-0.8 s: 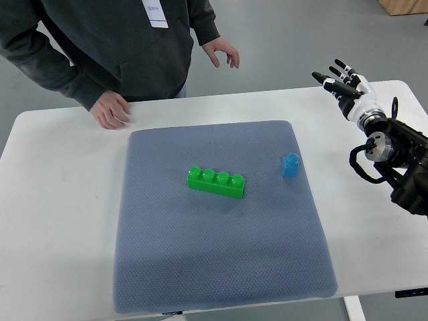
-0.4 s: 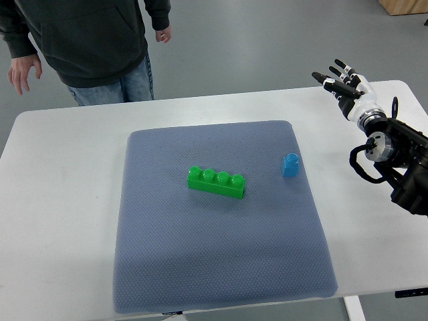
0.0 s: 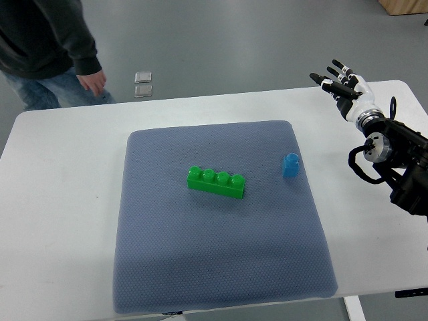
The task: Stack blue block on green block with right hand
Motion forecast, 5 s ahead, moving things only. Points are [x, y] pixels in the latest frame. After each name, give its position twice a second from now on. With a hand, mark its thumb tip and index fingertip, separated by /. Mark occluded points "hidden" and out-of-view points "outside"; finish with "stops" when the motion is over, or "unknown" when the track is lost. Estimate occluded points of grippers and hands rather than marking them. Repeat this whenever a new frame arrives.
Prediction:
right robot hand: [310, 75]/[333, 61] [310, 76]/[332, 61] [307, 78]/[330, 62] [305, 82]/[325, 61] [298, 92]/[315, 64] [293, 128]/[289, 94] [293, 166]/[267, 130] [297, 173]/[270, 140] [295, 173]/[271, 148] [296, 172]/[275, 153] [297, 169]/[281, 155]

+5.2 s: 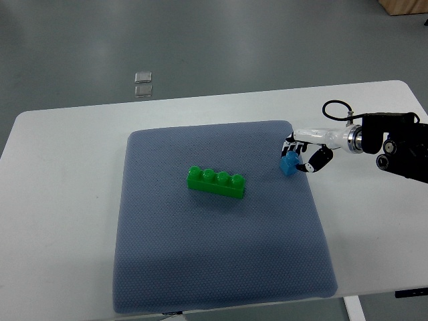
small blue block: [290, 164] [285, 154] [267, 153] [232, 163] [217, 171] [221, 172] [224, 174] [224, 173] [224, 174] [228, 167] [227, 169]
right robot hand: [296, 167]/[282, 156] [291, 157]/[277, 147] [275, 155]/[259, 147] [241, 164]/[223, 160] [227, 171]/[207, 168] [230, 172]/[210, 170] [234, 174]/[214, 171] [233, 174]/[214, 171] [233, 173]/[213, 169] [237, 162]/[209, 152] [233, 108]/[213, 79]

